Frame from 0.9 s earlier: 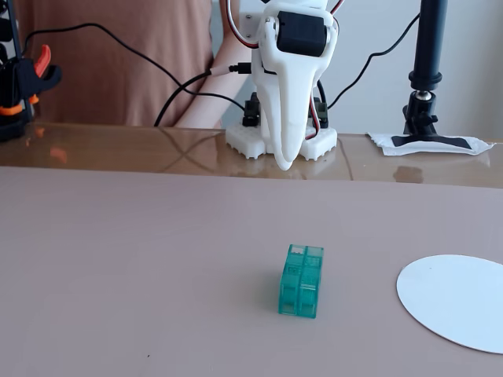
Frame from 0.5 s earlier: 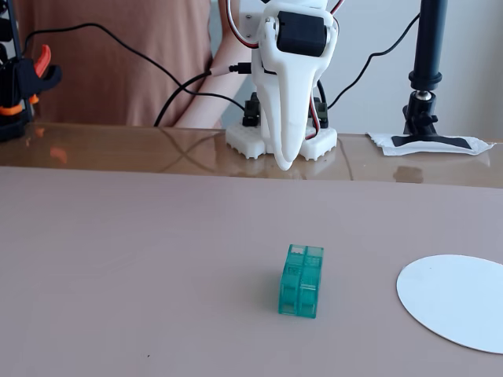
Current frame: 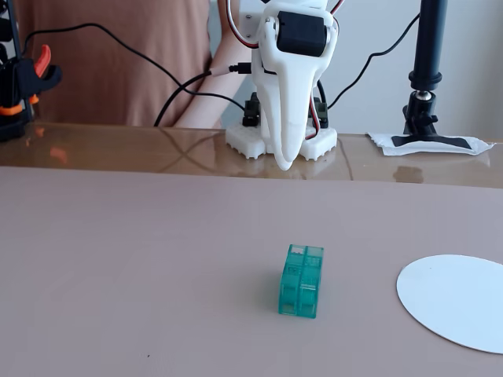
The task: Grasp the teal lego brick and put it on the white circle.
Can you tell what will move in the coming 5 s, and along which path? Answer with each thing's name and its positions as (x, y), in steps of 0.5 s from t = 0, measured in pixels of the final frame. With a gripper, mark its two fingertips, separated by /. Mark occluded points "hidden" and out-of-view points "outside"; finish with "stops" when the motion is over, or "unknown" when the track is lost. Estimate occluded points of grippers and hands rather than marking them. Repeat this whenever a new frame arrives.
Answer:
teal lego brick: (301, 281) (301, 281) (301, 281) (301, 281) (301, 281) (301, 281) (294, 280) (288, 278) (312, 194) (448, 141) (501, 173)
white robot gripper: (282, 166)/(285, 169) (282, 166)/(285, 169) (283, 160)/(286, 163) (283, 145)/(291, 148) (274, 178)/(307, 188) (264, 210)/(322, 227) (265, 245)/(318, 265) (270, 273)/(314, 295) (299, 196)/(334, 217) (437, 146)/(455, 160) (485, 175)/(501, 190)

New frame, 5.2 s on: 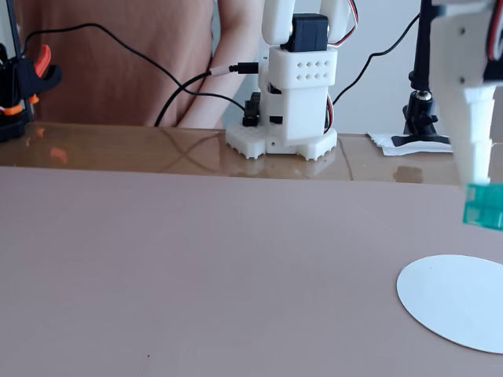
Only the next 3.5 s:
teal lego brick: (500, 208) (495, 291) stops
white robot gripper: (479, 208)/(501, 225) (475, 226)/(501, 240) outside outside outside (286, 144)/(290, 145) (285, 153)/(289, 155) (284, 163)/(287, 165)

